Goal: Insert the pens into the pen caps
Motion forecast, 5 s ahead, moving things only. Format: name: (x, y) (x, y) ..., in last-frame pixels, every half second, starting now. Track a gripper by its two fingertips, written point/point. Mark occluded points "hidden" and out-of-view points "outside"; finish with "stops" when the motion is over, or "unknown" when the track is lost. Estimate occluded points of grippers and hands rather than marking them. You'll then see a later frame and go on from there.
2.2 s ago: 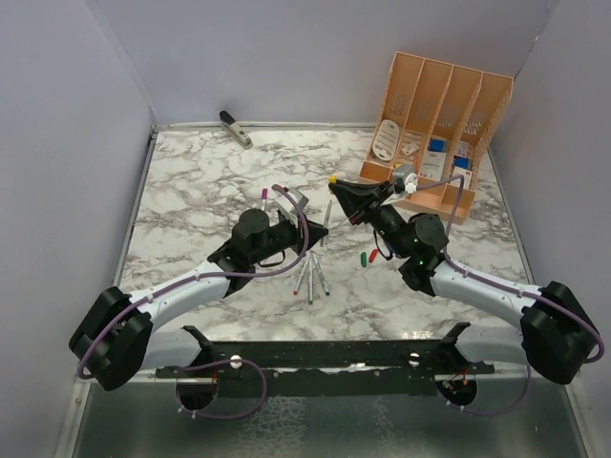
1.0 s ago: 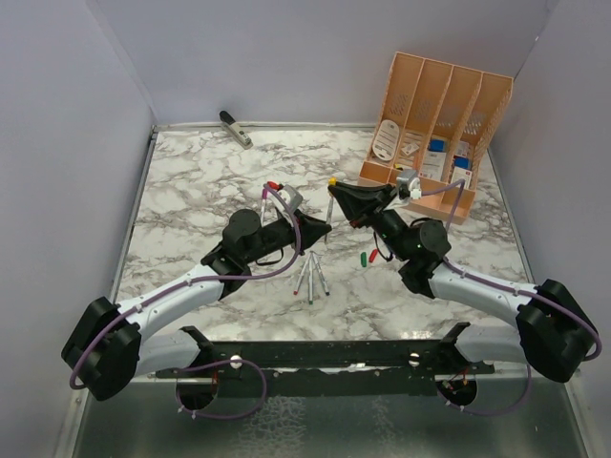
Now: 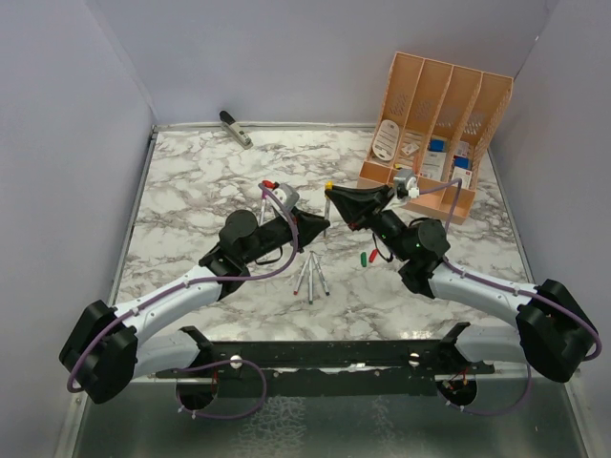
white pen with yellow tip: (327, 214) (326, 212) (323, 211) (320, 211) (318, 208) (316, 204) hidden hidden hidden (269, 210) (269, 212)
yellow pen cap: (328, 187) (326, 188) (322, 189) (320, 190) (318, 187) (315, 184) hidden hidden hidden hidden hidden
robot's left gripper: (328, 219)/(328, 220) (327, 215)/(327, 216) (326, 215)/(326, 215) (319, 214)/(320, 215) (318, 215)/(319, 216) (317, 210)/(318, 211) (289, 211)/(290, 211) (279, 212)/(280, 212) (267, 216)/(268, 217) stops
robot's right gripper: (328, 190)/(329, 188) (326, 191)/(327, 190) (320, 193)/(322, 192) (319, 194)/(321, 193) (319, 196)/(320, 194) (316, 198)/(326, 189) (335, 186)/(347, 177) (339, 191)/(351, 183) stops

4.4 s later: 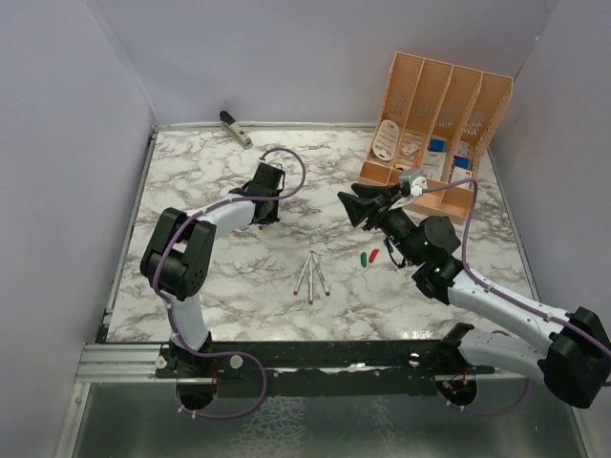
robot's left gripper: (267, 217)/(268, 217) (268, 218)/(269, 218) (267, 218)/(275, 219) (266, 212)/(276, 213) (269, 204)/(280, 206) (286, 243)/(296, 246) (288, 262)/(298, 266) (293, 266)/(303, 271) (295, 273)/(305, 277) (298, 278)/(308, 282) (297, 279)/(307, 284)
robot's right gripper: (339, 192)/(351, 185) (340, 193)/(350, 186) (340, 194)/(350, 188) (340, 196)/(350, 190) (338, 198)/(364, 188) (357, 205)/(379, 205) (372, 222)/(391, 225) (377, 228)/(395, 232) (379, 231)/(397, 235) stops

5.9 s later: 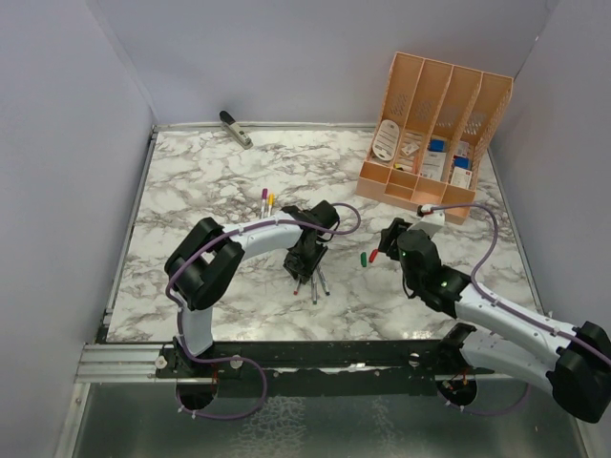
white pen with red tip: (303, 274) (303, 273) (303, 272) (303, 272) hidden hidden hidden hidden (302, 212) (304, 215) (306, 220)
red pen cap: (373, 256) (373, 256) (373, 256) (373, 256) hidden hidden hidden hidden hidden hidden (349, 187)
robot's left gripper: (298, 278)/(305, 282) (299, 280)/(303, 282) (299, 281)/(302, 283) (300, 269)/(303, 271) (291, 248)/(294, 249) (289, 235)/(292, 236) (292, 225)/(295, 227) (296, 222)/(299, 223) (296, 225)/(298, 226) (297, 226)/(300, 228) (303, 225)/(305, 227)
robot's right gripper: (384, 230)/(402, 234) (385, 229)/(403, 233) (386, 228)/(404, 233) (383, 239)/(400, 243) (379, 247)/(388, 249) (371, 248)/(380, 250) (372, 252)/(380, 254) (372, 254)/(380, 255) (370, 253)/(378, 254) (369, 251)/(371, 251) (353, 210)/(356, 211)

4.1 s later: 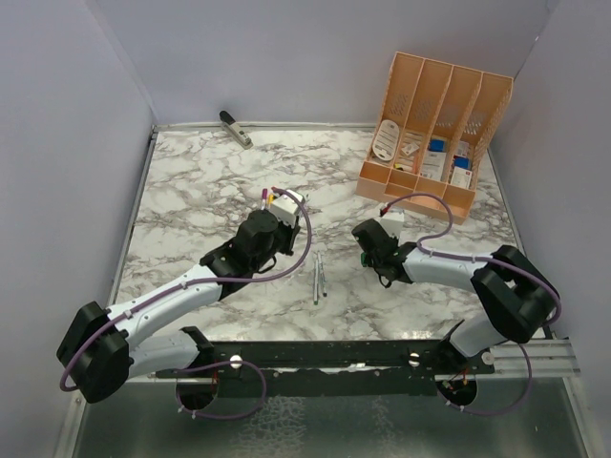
white pen with red tip: (302, 212) (304, 216) (307, 220) (318, 219) (325, 220) (326, 224) (327, 223) stops
red pen cap: hidden hidden (349, 187) (356, 183) (339, 198) (337, 188) (335, 189) (333, 190) stops
robot's left gripper: (295, 224)/(298, 226) (298, 227)/(301, 229) (304, 227)/(307, 228) (319, 225)/(321, 227) (325, 227)/(327, 229) (326, 231)/(329, 233) (328, 233)/(330, 235) (330, 229)/(332, 231) (330, 229)/(332, 231) (330, 228)/(332, 230) (329, 223)/(331, 225)
robot's right gripper: (370, 253)/(378, 254) (368, 250)/(370, 250) (350, 197)/(352, 197) (357, 185)/(358, 184) (340, 199)/(341, 197) (338, 190)/(340, 188) (337, 188)/(338, 186) (334, 190)/(335, 189) (333, 191)/(334, 189) (333, 192)/(333, 190) (331, 196)/(332, 194)

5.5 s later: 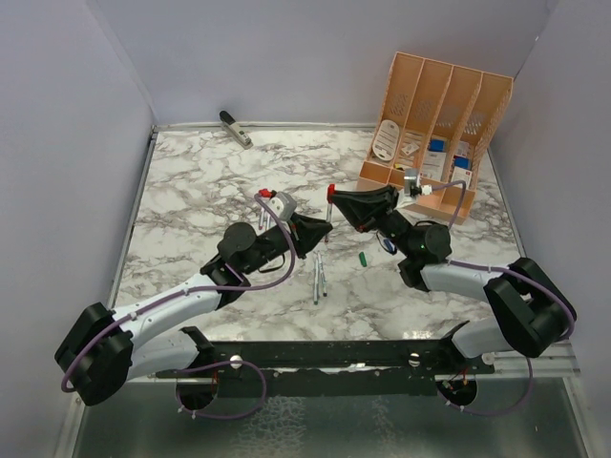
white pen with red tip: (328, 218) (329, 213) (328, 209) (327, 210) (325, 210) (319, 204) (309, 187) (302, 180) (301, 183) hidden hidden
red pen cap: (331, 192) (334, 190) (336, 188) (332, 188) (328, 189) (320, 183) (304, 170) (295, 163) (296, 165) hidden hidden
robot's left gripper: (330, 221)/(332, 223) (328, 214)/(330, 216) (326, 211)/(329, 213) (326, 211)/(328, 213) (323, 212)/(326, 214) (322, 212)/(324, 214) (319, 213)/(322, 215) (304, 180)/(307, 182) (299, 188)/(302, 189) (279, 216)/(281, 217) (281, 225)/(283, 225)
robot's right gripper: (330, 196)/(331, 194) (333, 193)/(334, 192) (334, 193)/(335, 191) (330, 194)/(331, 192) (326, 195)/(327, 194) (324, 196)/(325, 194) (323, 201)/(324, 199) (314, 229)/(315, 228) (332, 209)/(334, 208) (357, 202)/(359, 201) (357, 202)/(359, 202)

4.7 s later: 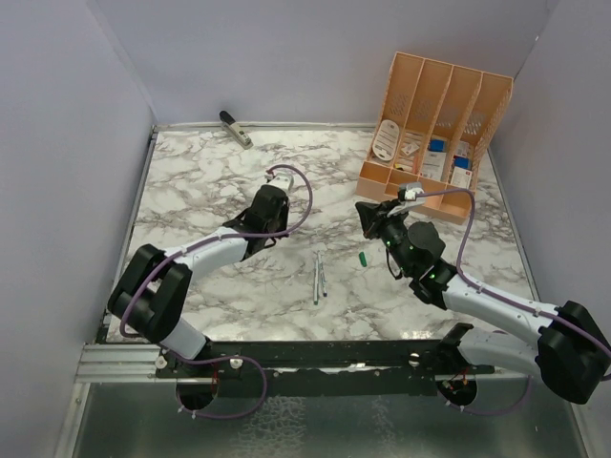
robot's left gripper: (281, 221)/(284, 221) (281, 226)/(284, 226) (282, 224)/(286, 224) (281, 214)/(288, 215) (279, 207)/(285, 208) (303, 240)/(308, 242) (299, 259)/(313, 265) (306, 277)/(320, 284) (307, 275)/(321, 281) (306, 274)/(318, 279) (311, 279)/(318, 283)
robot's right gripper: (357, 202)/(359, 202) (357, 202)/(359, 202) (357, 202)/(359, 202) (351, 204)/(374, 202) (366, 198)/(389, 201) (377, 201)/(394, 204) (371, 207)/(397, 211) stops

